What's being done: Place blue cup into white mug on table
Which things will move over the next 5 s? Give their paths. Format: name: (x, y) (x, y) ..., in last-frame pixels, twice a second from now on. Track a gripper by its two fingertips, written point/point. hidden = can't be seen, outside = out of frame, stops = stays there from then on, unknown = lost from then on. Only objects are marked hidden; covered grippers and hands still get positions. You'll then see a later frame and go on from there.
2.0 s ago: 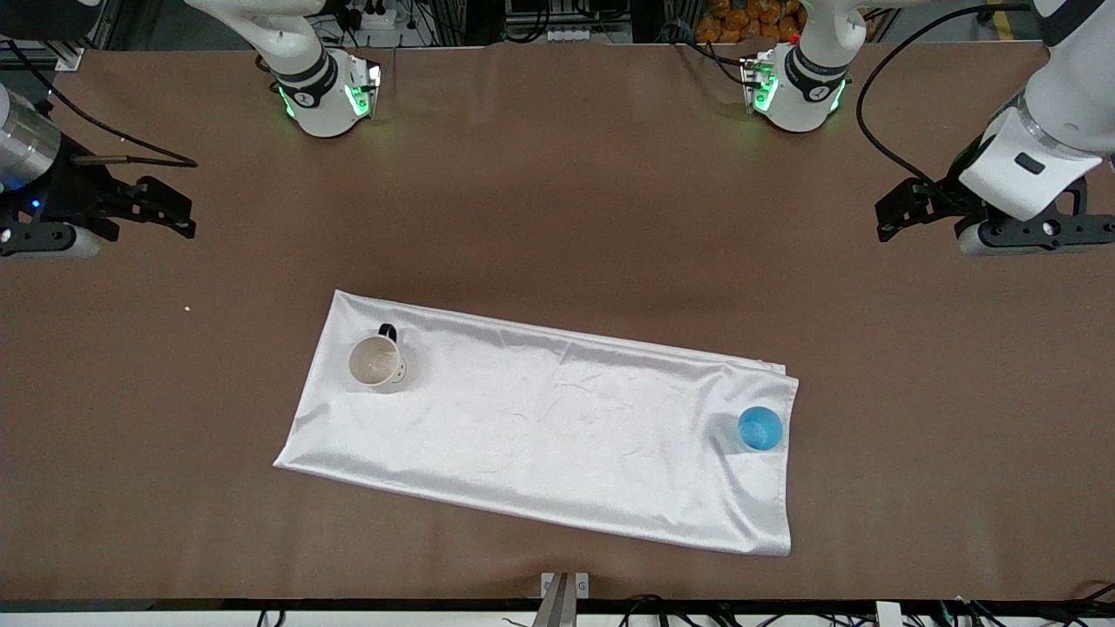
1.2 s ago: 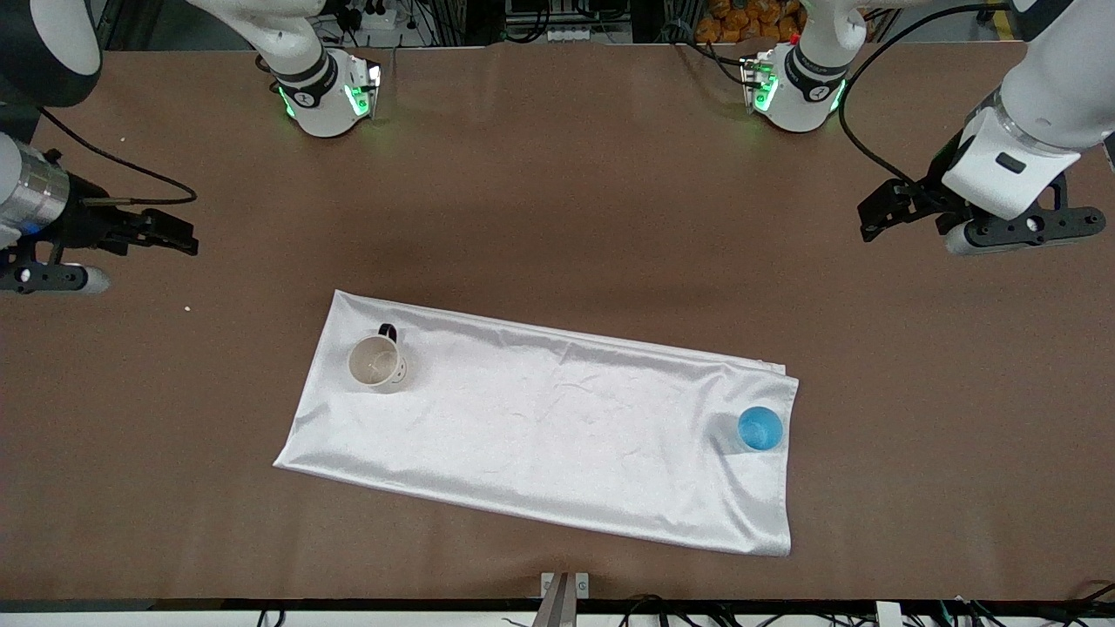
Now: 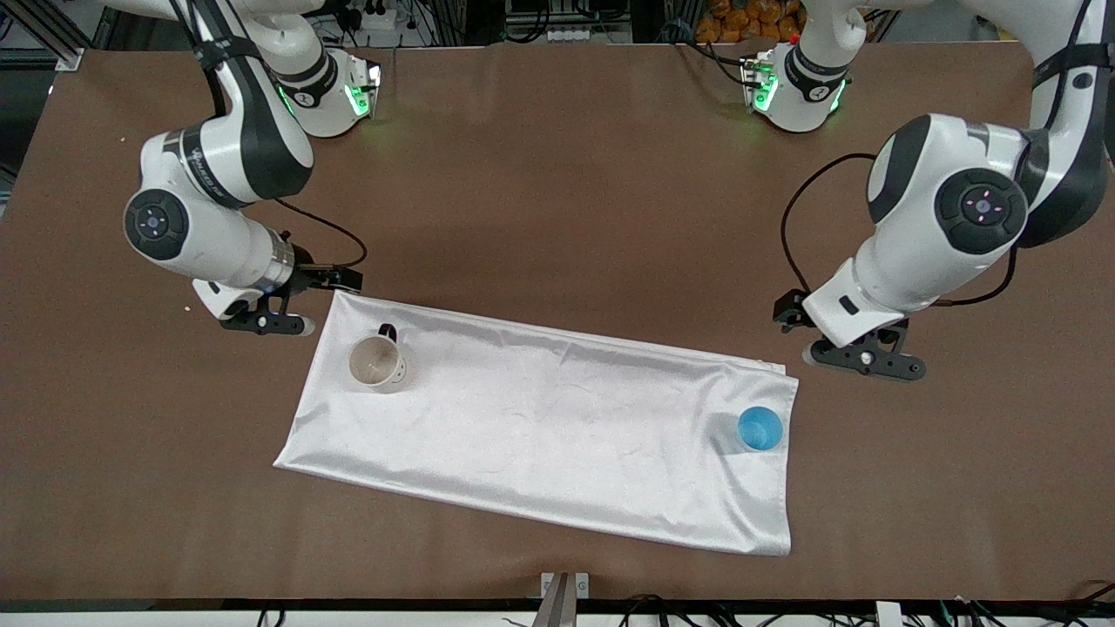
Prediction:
white mug with black handle: (378, 361) (378, 361) (378, 361) (378, 361) (378, 361) (377, 370) (394, 366) (444, 331) (508, 278) (546, 247) (557, 252)
blue cup: (760, 428) (760, 428) (760, 428) hidden hidden hidden hidden hidden (822, 430) (822, 390) (818, 313)
robot's left gripper: (786, 329)/(848, 340) (745, 371)/(801, 384) (725, 397)/(776, 413) (711, 410)/(761, 427) (714, 416)/(762, 437) (714, 417)/(760, 438) (735, 430)/(747, 436) (750, 438)/(752, 439) (783, 437)/(785, 438) (790, 381)/(793, 382) (790, 303)/(793, 303)
robot's right gripper: (307, 284)/(356, 287) (340, 298)/(385, 305) (361, 315)/(404, 323) (367, 325)/(409, 332) (366, 337)/(408, 344) (380, 342)/(400, 345) (395, 341)/(403, 342) (465, 296)/(474, 297) (523, 244)/(532, 245) (547, 218)/(556, 219) (561, 230)/(569, 232)

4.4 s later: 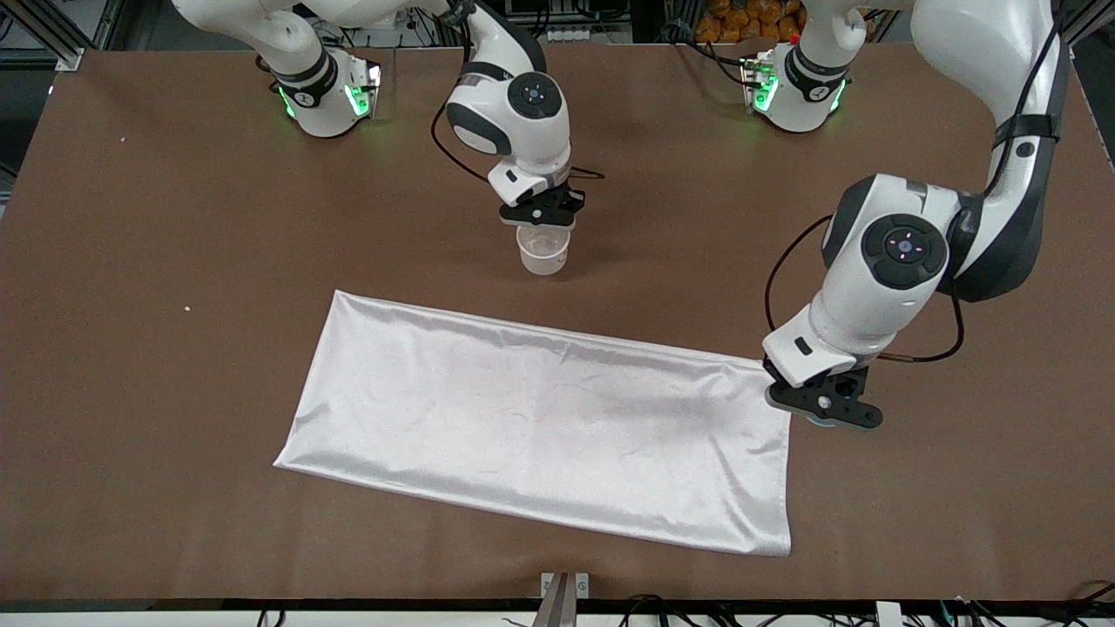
blue cup: (822, 406) (819, 319) (814, 289) (814, 289) (801, 290) (760, 287) (673, 269) (611, 261) (580, 255) (565, 250) (561, 251)
robot's left gripper: (794, 395)/(797, 396) (788, 314)/(791, 315) (786, 286)/(790, 286) (786, 286)/(789, 287) (780, 288)/(783, 288) (737, 286)/(740, 287) (644, 267)/(647, 268) (585, 263)/(587, 263) (555, 259)/(557, 259) (542, 251)/(545, 251) (540, 249)/(543, 249)
robot's right gripper: (545, 218)/(554, 219) (558, 226)/(566, 228) (558, 233)/(578, 239) (547, 218)/(589, 235) (517, 261)/(563, 274) (417, 332)/(467, 339) (324, 357)/(376, 359) (282, 347)/(338, 346) (230, 304)/(293, 303) (193, 267)/(260, 265) (164, 260)/(230, 260)

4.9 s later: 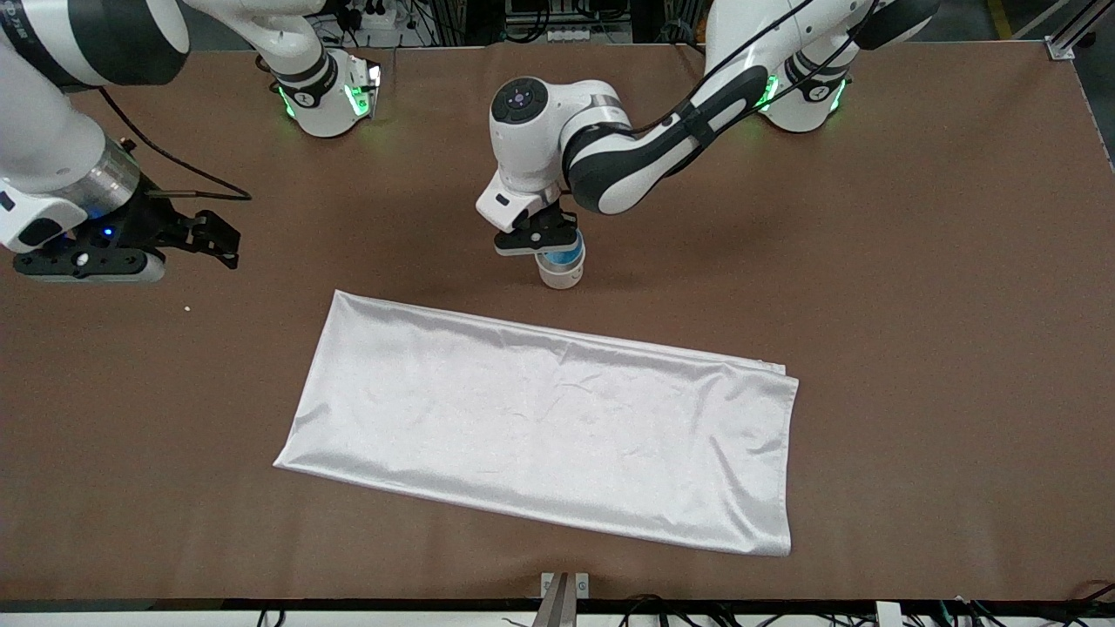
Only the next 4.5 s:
robot's left gripper: (540, 248)/(542, 248) (544, 254)/(546, 253) (527, 257)/(562, 254) (530, 267)/(579, 263) (581, 270)/(637, 269) (677, 263)/(741, 259) (797, 228)/(864, 222) (878, 240)/(943, 229) (896, 252)/(961, 241) (881, 251)/(948, 245)
robot's right gripper: (165, 263)/(233, 263) (116, 250)/(178, 256) (91, 250)/(157, 256) (90, 256)/(157, 262) (53, 255)/(126, 258) stops

